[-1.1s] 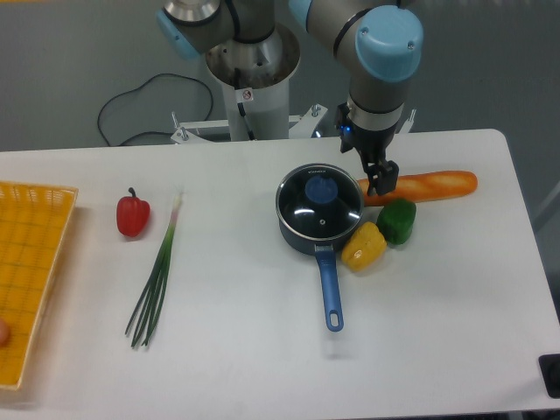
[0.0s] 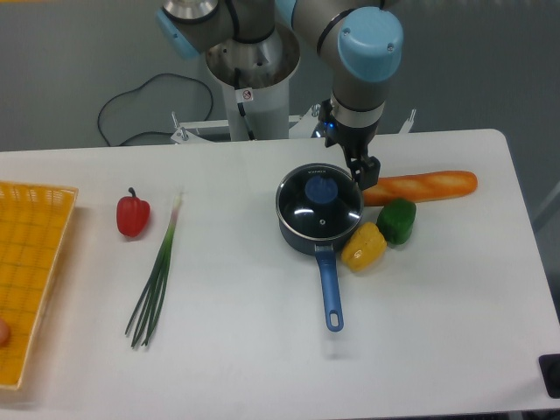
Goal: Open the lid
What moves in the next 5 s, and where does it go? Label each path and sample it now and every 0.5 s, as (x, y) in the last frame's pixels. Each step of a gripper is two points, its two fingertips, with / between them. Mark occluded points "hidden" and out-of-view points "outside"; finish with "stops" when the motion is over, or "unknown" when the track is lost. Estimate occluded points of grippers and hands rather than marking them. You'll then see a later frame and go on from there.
gripper: (355, 185)/(332, 145) (350, 180)/(320, 145) (343, 173)/(307, 144) (331, 186)/(288, 165) (339, 204)/(295, 185) (344, 205)/(301, 187) (347, 203)/(305, 186) (349, 201)/(306, 186) (346, 201)/(302, 188) (346, 201)/(303, 190) (340, 201)/(309, 192)

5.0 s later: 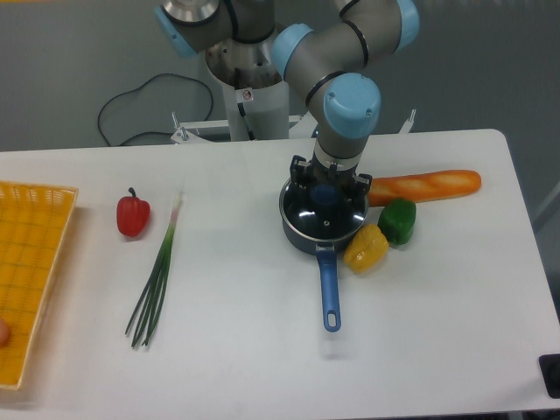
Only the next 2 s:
glass pot lid with blue knob: (323, 204) (319, 211) (316, 218) (312, 229) (306, 238)
gripper: (340, 201)/(309, 192) (338, 201)/(308, 192) (330, 216)/(300, 204) (326, 228)/(299, 211) (320, 239)/(296, 217)

